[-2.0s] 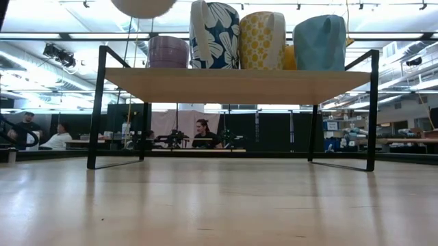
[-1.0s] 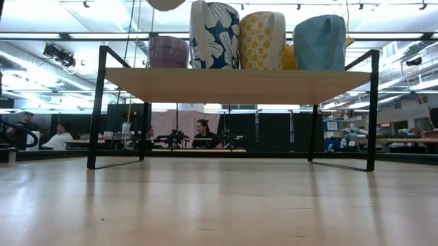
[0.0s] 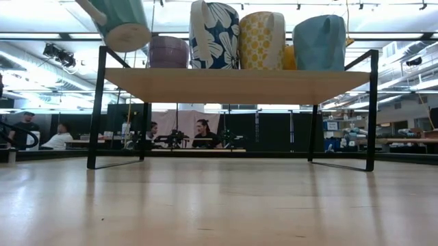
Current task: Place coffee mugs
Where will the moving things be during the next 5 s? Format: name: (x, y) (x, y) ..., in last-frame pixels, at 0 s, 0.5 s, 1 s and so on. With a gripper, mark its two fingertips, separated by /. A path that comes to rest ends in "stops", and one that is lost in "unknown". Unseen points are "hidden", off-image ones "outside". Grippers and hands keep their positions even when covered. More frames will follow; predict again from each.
green mug with white handle: (120, 16) (123, 17) (136, 22) (140, 25) (144, 28) (148, 31) (150, 33) stops
robot's left gripper: outside outside outside (149, 3)/(150, 1) (158, 18)/(160, 16) (160, 19)/(162, 17) (159, 20)/(163, 15) (155, 18)/(162, 9) (164, 14)/(172, 4) outside outside

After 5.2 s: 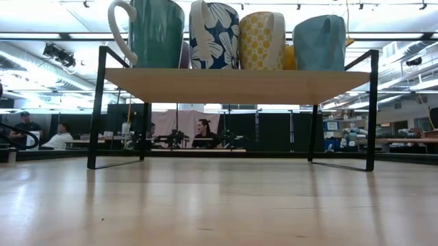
robot's left gripper: outside outside outside outside outside outside outside (109, 20)/(103, 13) (118, 52)/(116, 46) (119, 57)/(116, 52) (118, 59)/(114, 54)

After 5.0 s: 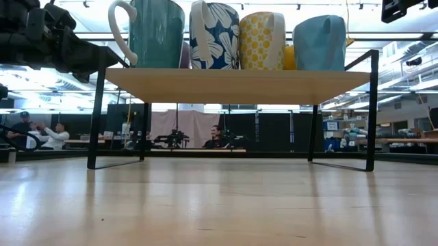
robot's left gripper: (118, 59)/(114, 54) (117, 65)/(114, 59) (117, 65)/(114, 59) (117, 65)/(114, 60) (116, 69)/(113, 64) (116, 71)/(112, 66) (116, 72)/(112, 68) (117, 64)/(114, 59) stops
robot's right gripper: outside outside (358, 5)/(348, 16) (348, 23)/(340, 32) (343, 52)/(336, 60) (343, 56)/(336, 64) stops

